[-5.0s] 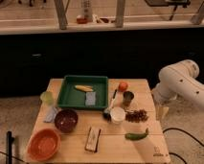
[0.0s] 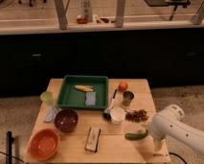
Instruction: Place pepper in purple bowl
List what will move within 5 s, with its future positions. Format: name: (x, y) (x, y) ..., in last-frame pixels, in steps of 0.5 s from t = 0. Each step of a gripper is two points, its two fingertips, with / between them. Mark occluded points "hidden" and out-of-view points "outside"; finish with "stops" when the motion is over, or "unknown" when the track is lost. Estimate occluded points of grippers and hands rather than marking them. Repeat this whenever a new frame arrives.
robot's right gripper: (157, 149)/(144, 128) (157, 150)/(143, 128) (157, 150)/(143, 129) (156, 151)/(142, 130) (156, 151)/(142, 130) (154, 151)/(139, 130) (150, 150)/(136, 130) (142, 144)/(136, 136) (140, 140)/(139, 139) (142, 138)/(141, 136) (142, 137)/(141, 136)

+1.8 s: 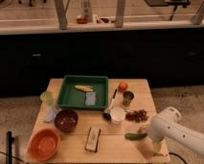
green pepper: (137, 136) (137, 136) (137, 136) (137, 137) (137, 137) (138, 136) (139, 136) (137, 135) (134, 133) (130, 131) (127, 129)
robot's right gripper: (156, 151)/(142, 130) (156, 151)/(141, 131) (152, 150)/(137, 130) (145, 147)/(136, 134) (139, 141)/(138, 139) (141, 139)/(140, 137) (143, 137)/(142, 136) (142, 135)/(141, 134) (137, 133)/(136, 132) (131, 131)/(130, 130) (125, 129)/(124, 127)

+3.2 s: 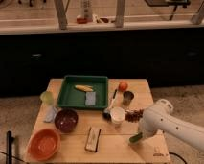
green pepper: (139, 136) (136, 134) (132, 132) (129, 130) (125, 128) (122, 126) (118, 124) (115, 122) (111, 120) (108, 118) (105, 118)
robot's right gripper: (142, 137)/(141, 136) (140, 135)/(139, 134) (136, 133)/(135, 132) (130, 130)/(129, 129) (124, 128)/(123, 126) (121, 126)/(119, 123) (119, 125)/(114, 118) (118, 123)/(113, 117) (114, 120)/(112, 117) (112, 118)/(111, 117) (108, 117)/(107, 116)

